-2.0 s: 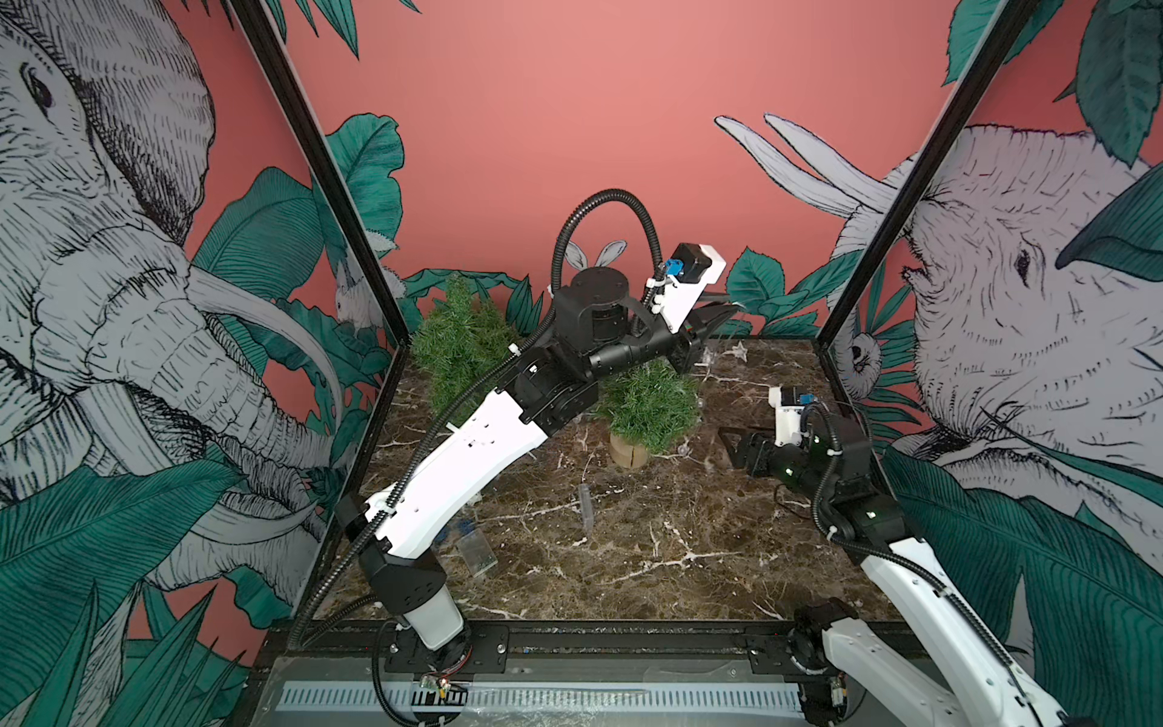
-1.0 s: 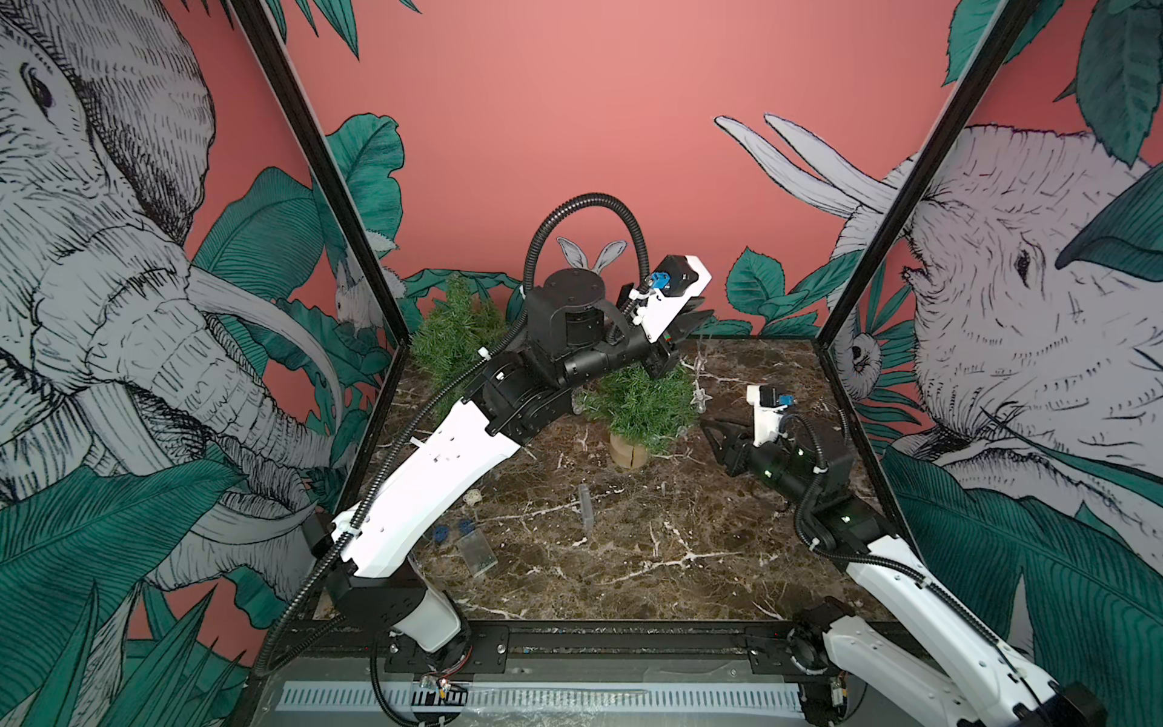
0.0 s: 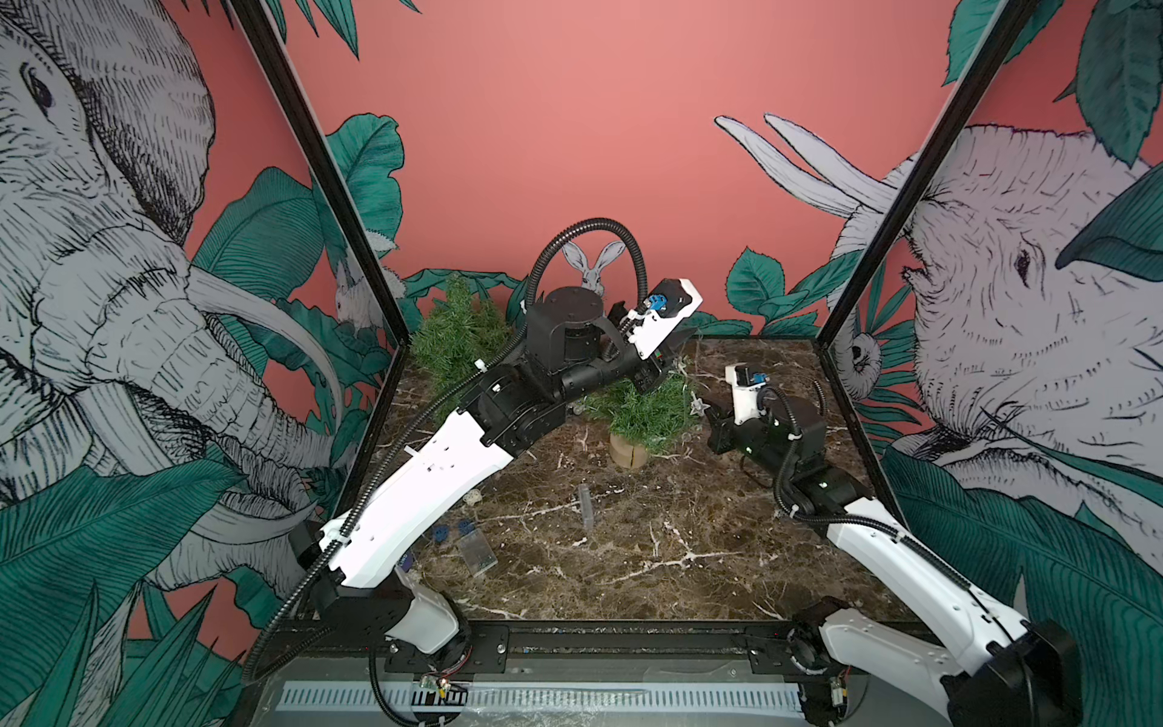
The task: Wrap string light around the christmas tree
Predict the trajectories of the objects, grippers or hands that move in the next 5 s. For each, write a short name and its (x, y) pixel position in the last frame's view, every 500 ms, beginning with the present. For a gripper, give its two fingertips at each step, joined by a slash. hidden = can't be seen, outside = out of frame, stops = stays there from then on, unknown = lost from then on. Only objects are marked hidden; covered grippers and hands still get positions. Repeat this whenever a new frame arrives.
left gripper: (694, 333)/(691, 338) (694, 438)/(687, 449) (671, 425)/(663, 434) (707, 400)/(701, 407) (709, 394)/(703, 404) (718, 366)/(713, 373) (713, 329)/(709, 334) (709, 320)/(706, 326) (710, 323)/(707, 328) (707, 327)/(703, 333) (701, 327)/(698, 332)
right gripper: (703, 409)/(710, 436) (712, 358)/(718, 365) (725, 331)/(729, 338) (716, 349)/(720, 356) (722, 341)/(725, 349) (718, 367)/(723, 382) (691, 441)/(704, 468) (657, 474)/(675, 502) (624, 478)/(639, 507) (631, 472)/(644, 504) (661, 485)/(674, 516)

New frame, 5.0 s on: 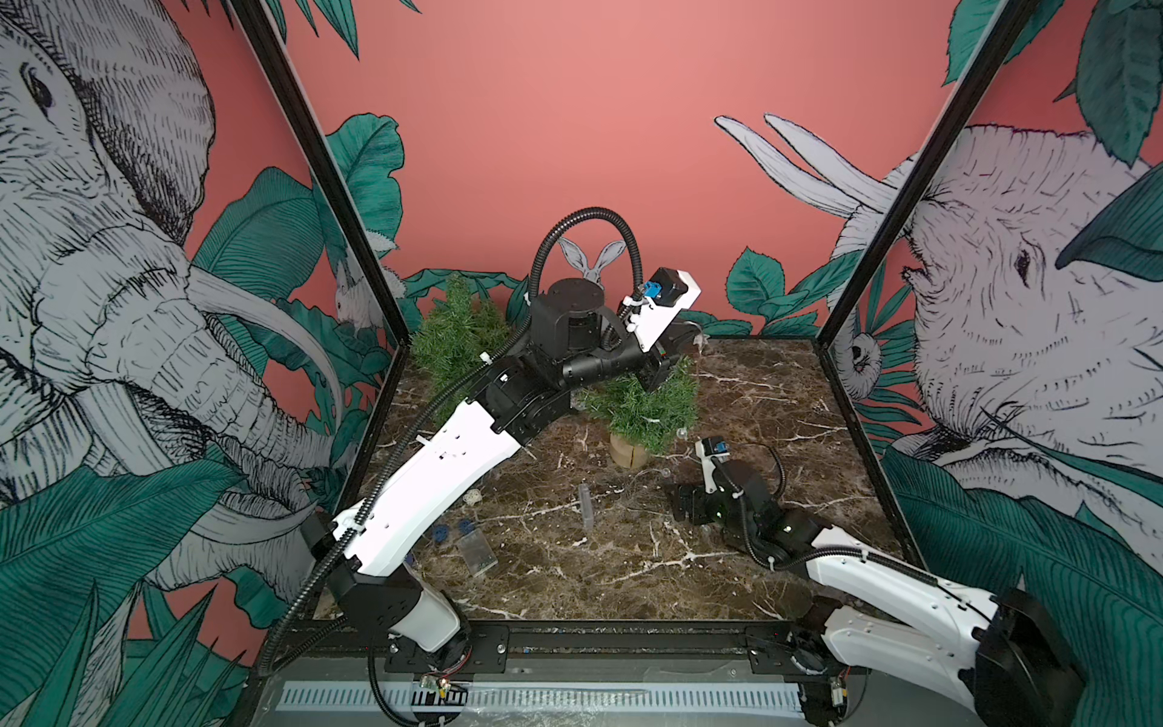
star string light: (669, 407) (669, 405) (669, 404) (671, 399) (659, 402) (639, 415) (625, 410) (620, 407) (600, 410) (608, 397) (623, 390)
left gripper: (701, 327)/(698, 333) (701, 322)/(698, 327) (694, 320)/(691, 326) (678, 316)/(674, 322) (640, 318)/(637, 324) (633, 358)/(629, 367) (620, 352)/(618, 361) (615, 345)/(612, 354) (573, 337)/(569, 345) (563, 313)/(560, 319) (596, 296)/(592, 301)
right gripper: (663, 485)/(676, 516) (629, 487)/(643, 518) (640, 453)/(647, 484) (707, 377)/(711, 393) (730, 291)/(735, 301) (633, 289)/(644, 310) (588, 293)/(601, 315) (580, 298)/(588, 315) (616, 308)/(621, 320) (653, 287)/(664, 312) (648, 285)/(659, 312)

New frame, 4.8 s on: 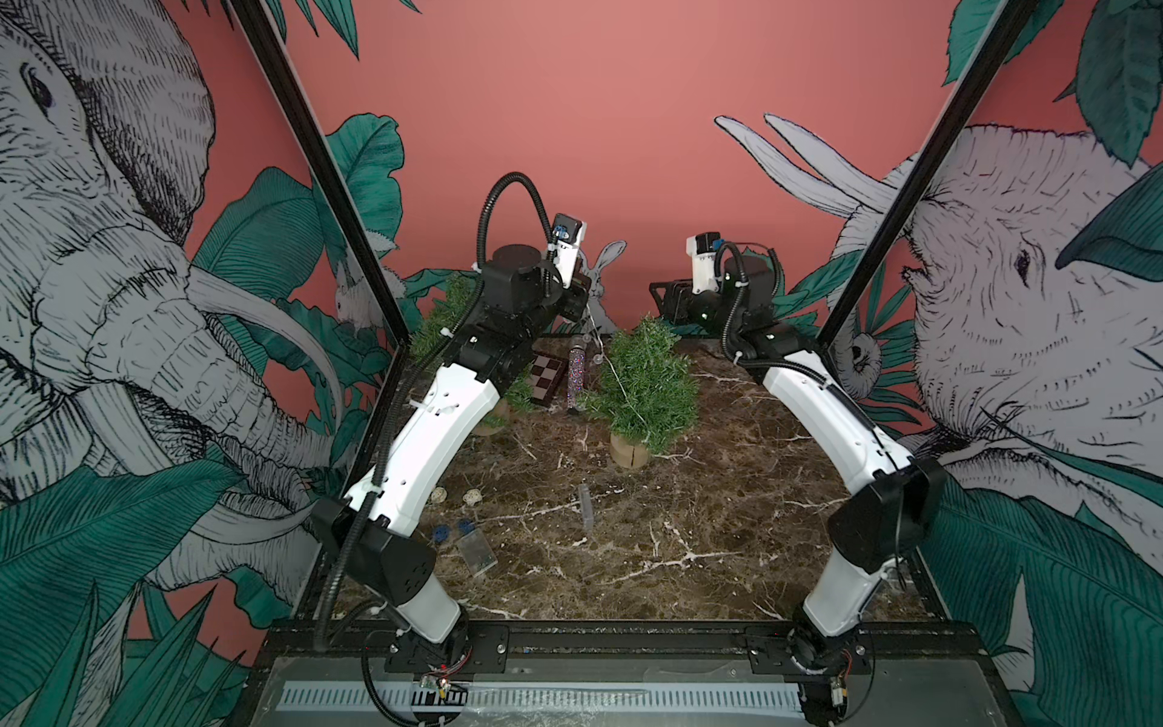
star string light: (622, 393) (626, 385) (629, 377) (631, 374) (638, 364) (655, 358) (661, 374) (654, 400) (638, 422) (623, 418) (616, 398)
left gripper: (589, 300)/(585, 305) (611, 288)/(606, 292) (630, 278)/(625, 281) (638, 275)/(632, 280) (639, 270)/(628, 286) (612, 291)/(600, 315) (622, 350)/(613, 369) (681, 418)/(672, 431) (659, 429)/(651, 440) (604, 422)/(596, 432) (562, 360)/(556, 368)
right gripper: (651, 285)/(660, 313) (643, 285)/(657, 312) (635, 284)/(652, 309) (630, 278)/(640, 298) (659, 272)/(664, 284) (710, 282)/(714, 289) (719, 316)/(724, 323) (697, 359)/(704, 368) (689, 374)/(700, 391) (687, 391)/(702, 413) (681, 360)/(695, 381)

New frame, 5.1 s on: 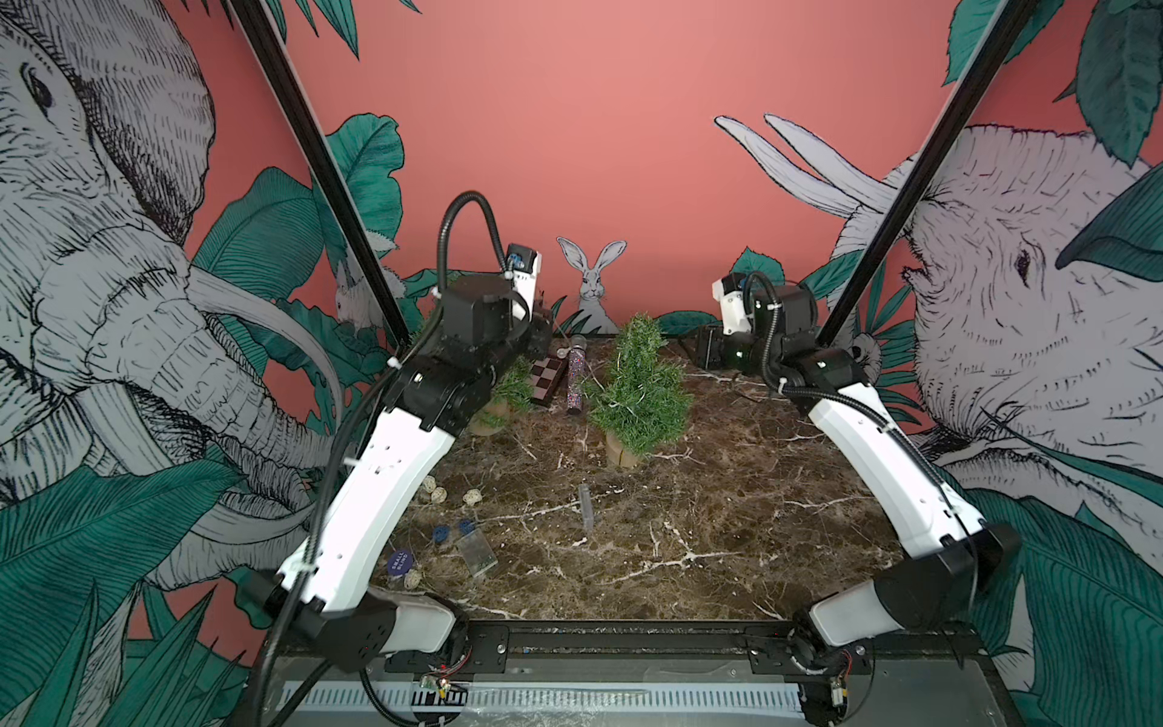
star string light: (614, 393) (629, 378) (634, 378) (634, 378) (641, 378) (653, 383) (652, 391) (643, 396) (634, 395) (627, 391) (627, 386)
left gripper: (551, 331)/(545, 338) (611, 284)/(605, 289) (647, 264)/(643, 271) (647, 269)/(642, 275) (639, 284)/(626, 296) (614, 317)/(601, 337) (641, 378)/(628, 397) (666, 404)/(655, 417) (628, 384)/(622, 392) (573, 376)/(567, 383) (574, 307)/(568, 315)
right gripper: (680, 340)/(692, 362) (649, 307)/(660, 331) (638, 296)/(649, 318) (655, 290)/(662, 301) (706, 293)/(711, 300) (749, 318)/(754, 325) (718, 351)/(724, 358) (675, 372)/(682, 380) (664, 377)/(676, 390) (654, 378)/(676, 403) (674, 350)/(692, 376)

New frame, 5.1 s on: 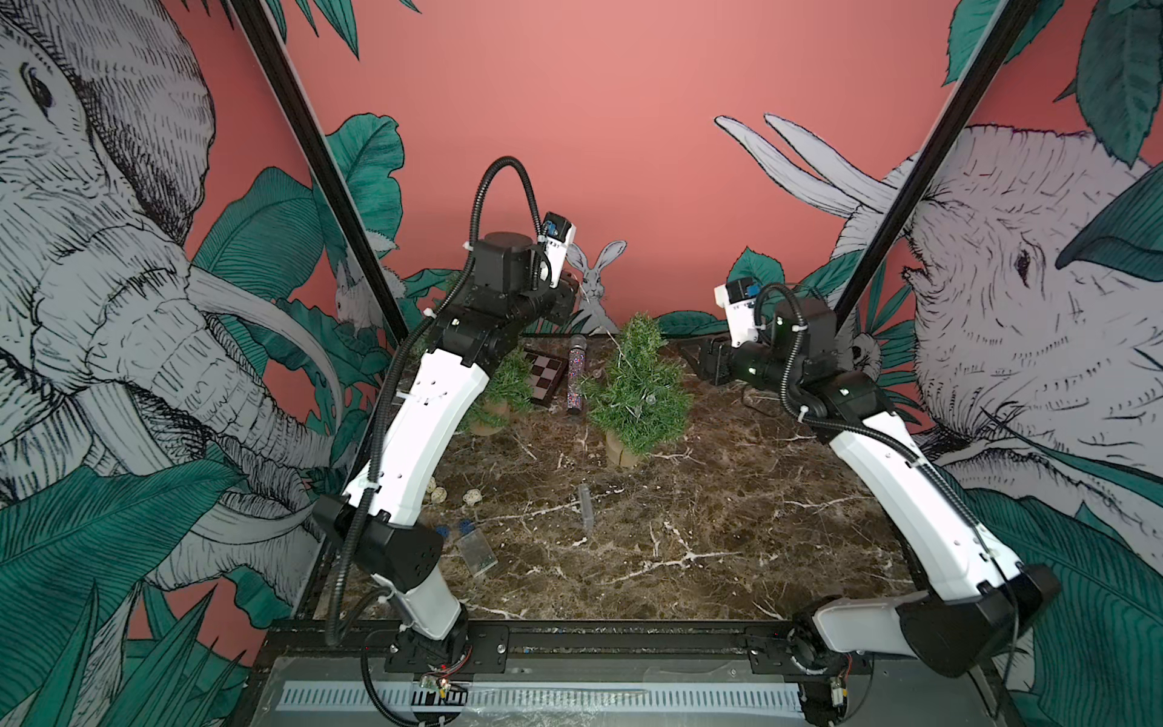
left gripper: (576, 296)/(571, 304) (624, 281)/(619, 288) (683, 299)/(676, 305) (666, 304)/(659, 311) (652, 336)/(645, 340) (645, 334)/(638, 338) stops
right gripper: (678, 345)/(694, 371) (665, 310)/(675, 336) (689, 315)/(700, 341) (694, 322)/(704, 348) (677, 342)/(691, 369) (668, 354)/(682, 379) (664, 359)/(675, 382) (661, 364)/(671, 386) (657, 369)/(667, 390) stops

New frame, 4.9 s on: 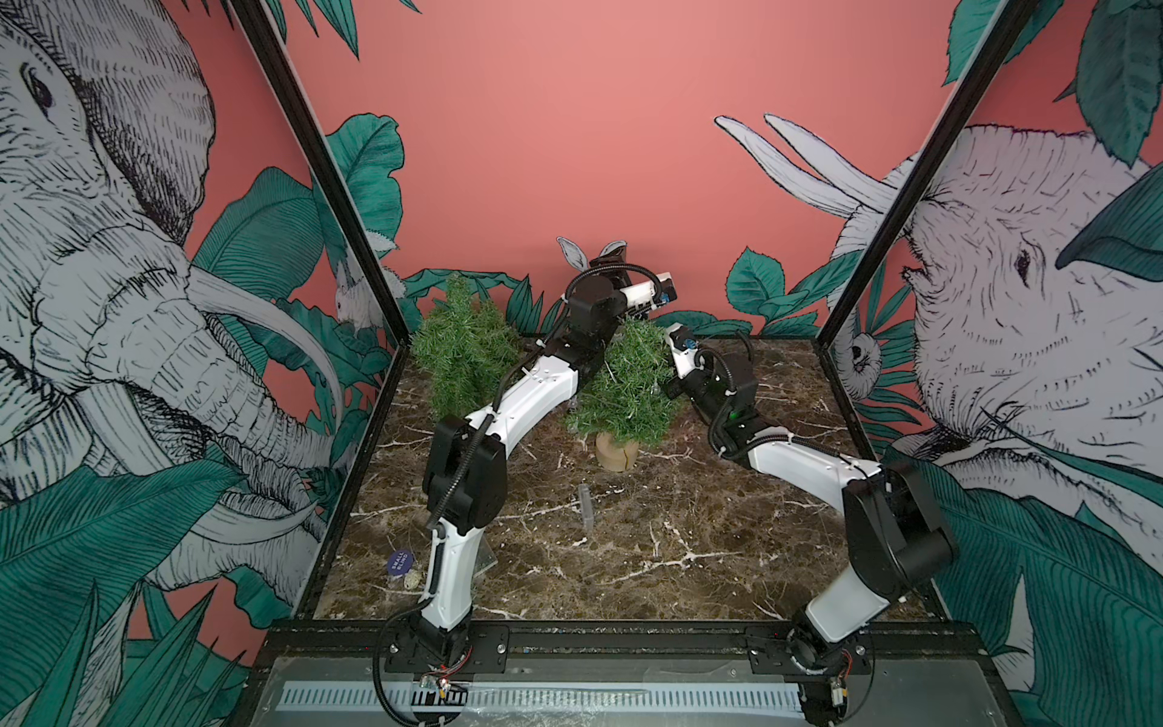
small christmas tree with burlap base: (625, 393) (624, 393) (624, 394) (625, 394) (625, 394) (625, 394) (622, 394) (623, 396) (629, 394) (646, 387) (648, 387)
clear battery box: (585, 505) (585, 505) (585, 505) (585, 505) (585, 505) (585, 505) (585, 505) (586, 507) (593, 513) (617, 519) (621, 515)
left gripper: (640, 331)/(632, 336) (631, 332)/(621, 342) (623, 334)/(609, 349) (616, 334)/(595, 359) (592, 316)/(569, 353) (543, 401)/(536, 429) (577, 465)/(572, 487) (593, 472)/(588, 495) (616, 473)/(609, 496) (656, 471)/(645, 491) (649, 490)/(638, 510)
right gripper: (654, 373)/(663, 393) (657, 374)/(667, 394) (660, 375)/(670, 395) (666, 370)/(677, 393) (667, 364)/(683, 394) (672, 374)/(687, 405) (647, 373)/(658, 400) (635, 365)/(644, 390) (632, 359)/(639, 382) (649, 356)/(654, 378) (658, 353)/(663, 375)

